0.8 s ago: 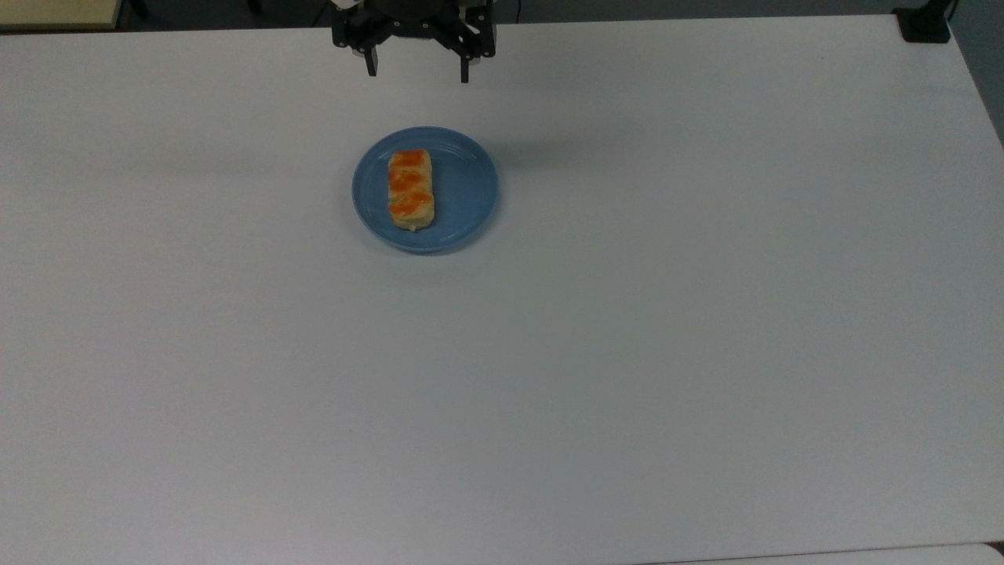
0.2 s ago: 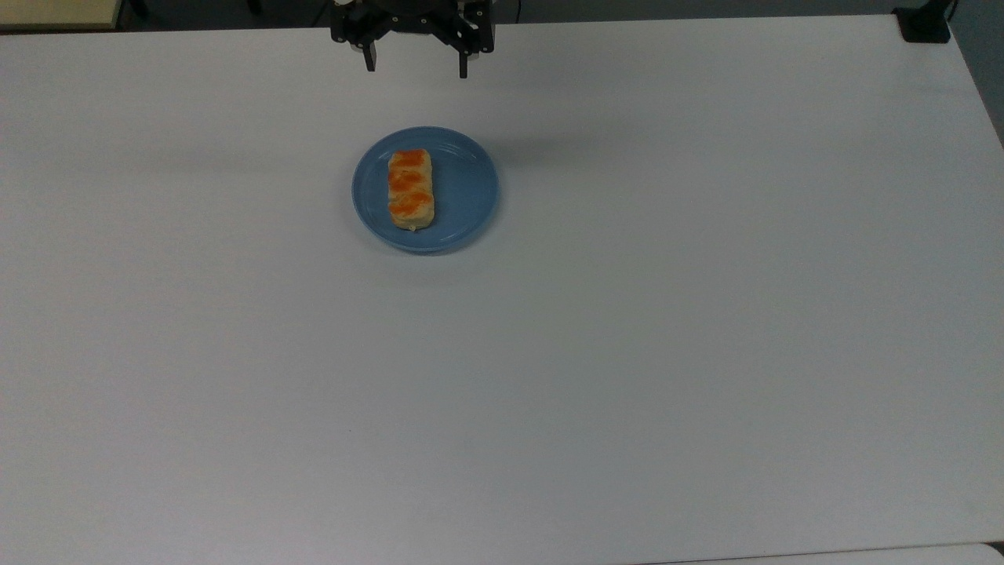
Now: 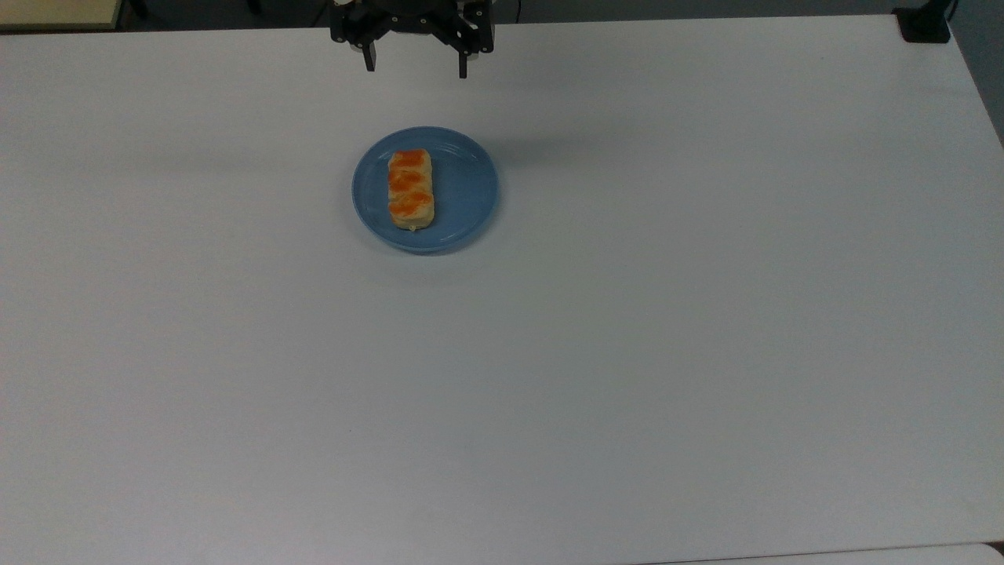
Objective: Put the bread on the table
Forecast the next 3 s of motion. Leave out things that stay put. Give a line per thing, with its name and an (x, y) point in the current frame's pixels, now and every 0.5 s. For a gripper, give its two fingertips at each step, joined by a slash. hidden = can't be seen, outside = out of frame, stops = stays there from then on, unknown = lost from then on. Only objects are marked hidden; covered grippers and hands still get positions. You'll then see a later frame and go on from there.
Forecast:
golden bread roll: (411, 190) (411, 190) (411, 190) (400, 193) (323, 215) (251, 274) (243, 304)
black robot gripper: (370, 71)/(463, 77) (355, 106)/(441, 112) (367, 154)/(444, 159) (369, 185)/(429, 190) (300, 209)/(348, 215) (223, 270)/(281, 280) (199, 268)/(276, 281)

